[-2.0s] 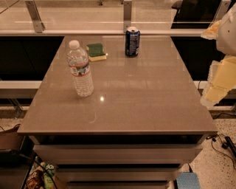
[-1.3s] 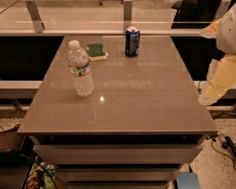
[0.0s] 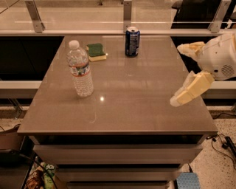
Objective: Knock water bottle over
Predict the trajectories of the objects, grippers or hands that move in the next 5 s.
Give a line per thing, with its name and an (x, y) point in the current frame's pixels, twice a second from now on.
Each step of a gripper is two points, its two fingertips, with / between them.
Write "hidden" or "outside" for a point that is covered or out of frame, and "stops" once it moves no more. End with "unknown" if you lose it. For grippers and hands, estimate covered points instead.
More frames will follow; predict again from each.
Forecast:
robot gripper: (173, 102)/(178, 48) (158, 99)/(164, 50) (148, 97)/(155, 50) (141, 95)/(149, 49) (130, 93)/(139, 49) (117, 92)/(126, 50) (105, 91)/(116, 52) (95, 92)/(109, 53) (84, 91)/(101, 53) (77, 89)/(94, 52) (73, 86)/(88, 53)

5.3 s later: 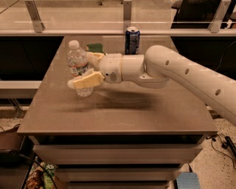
clear plastic water bottle: (80, 70) (80, 69) (79, 69) (79, 69) (81, 66) (85, 62) (93, 58) (97, 58) (102, 60) (106, 64) (110, 68)
robot gripper: (70, 84)/(84, 54) (69, 77)/(79, 59) (69, 75)/(76, 61) (69, 75)/(76, 61) (71, 72)/(78, 58) (75, 68)/(82, 54) (81, 64)/(88, 50) (86, 64)/(93, 50) (92, 68)/(97, 54) (97, 71)/(101, 57) (102, 75)/(106, 61)

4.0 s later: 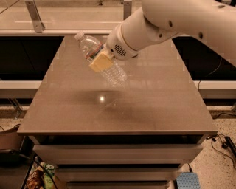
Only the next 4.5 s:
clear plastic water bottle: (102, 60) (106, 64) (110, 68) (113, 72) (112, 77) (109, 81) (106, 85) stops
robot gripper: (92, 68)/(97, 54) (97, 71)/(101, 57) (102, 75)/(106, 61) (106, 80)/(109, 66) (105, 85)/(108, 71) (103, 90)/(106, 75) (102, 94)/(103, 79) stops

